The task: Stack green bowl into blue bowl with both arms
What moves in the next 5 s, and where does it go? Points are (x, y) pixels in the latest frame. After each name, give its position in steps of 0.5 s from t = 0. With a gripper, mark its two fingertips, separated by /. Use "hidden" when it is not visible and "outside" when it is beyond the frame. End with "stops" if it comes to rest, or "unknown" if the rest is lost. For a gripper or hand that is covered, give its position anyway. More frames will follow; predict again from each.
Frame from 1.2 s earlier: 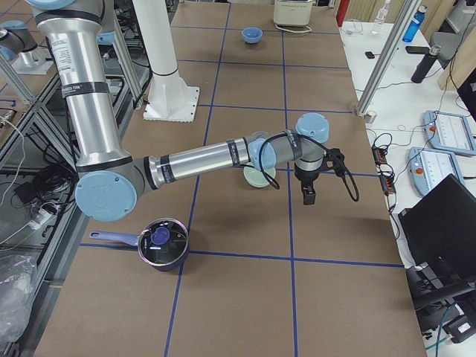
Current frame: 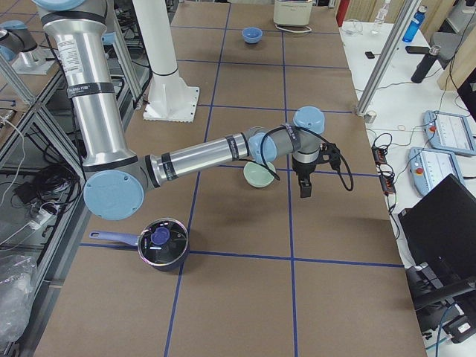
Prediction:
robot's left gripper: outside outside outside/(264, 4) (264, 13)/(263, 18) (262, 22)/(261, 27) (261, 24)/(260, 29) (258, 25)/(257, 31) (254, 25)/(254, 31) (253, 28)/(252, 33) stops
robot's right gripper: (297, 174)/(301, 194) (284, 173)/(287, 193) (273, 167)/(275, 186) (267, 167)/(269, 186) (263, 169)/(264, 188) (258, 178)/(259, 196) (255, 181)/(257, 199) (254, 182)/(255, 200) (254, 182)/(255, 199) (254, 188)/(255, 193) (255, 189)/(255, 192)

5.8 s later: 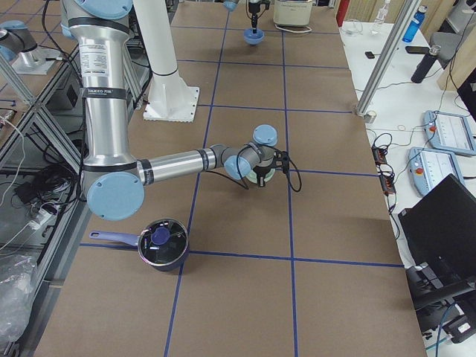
green bowl: (260, 171) (272, 147) (283, 123) (289, 108) (289, 104) (290, 99) (289, 97) (281, 96) (268, 95) (258, 95) (258, 98)
blue bowl: (254, 36) (258, 51) (263, 66) (263, 80) (261, 92) (258, 103) stops
robot's left gripper: (253, 33)/(252, 33) (262, 34)/(262, 34) (267, 53)/(267, 53) (260, 78)/(260, 79) (257, 92)/(257, 93) (255, 97)/(255, 97) (256, 95)/(256, 98) (263, 71)/(264, 76) (276, 31)/(275, 34) (277, 1)/(275, 4) outside
robot's right gripper: (261, 180)/(261, 181) (271, 161)/(271, 162) (280, 132)/(280, 133) (283, 115)/(282, 116) (284, 109)/(284, 110) (284, 109)/(284, 110) (284, 108)/(284, 109) (277, 104)/(277, 105) (261, 99)/(261, 100) (254, 103)/(253, 103) (253, 106)/(253, 107)

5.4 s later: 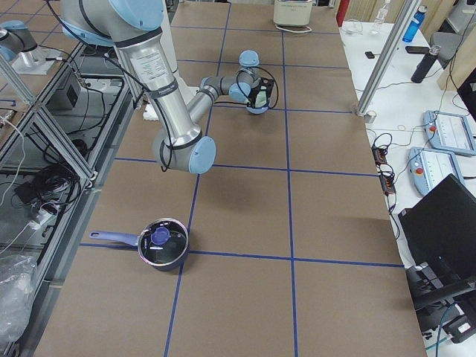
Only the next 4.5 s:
robot's right gripper: (253, 106)/(253, 107) (255, 107)/(254, 108) (255, 107)/(255, 108) (256, 107)/(256, 108) (257, 107)/(256, 108) (257, 103)/(256, 110) (267, 97)/(263, 111) (291, 107)/(288, 124) (314, 141)/(315, 159) (326, 174)/(331, 196)

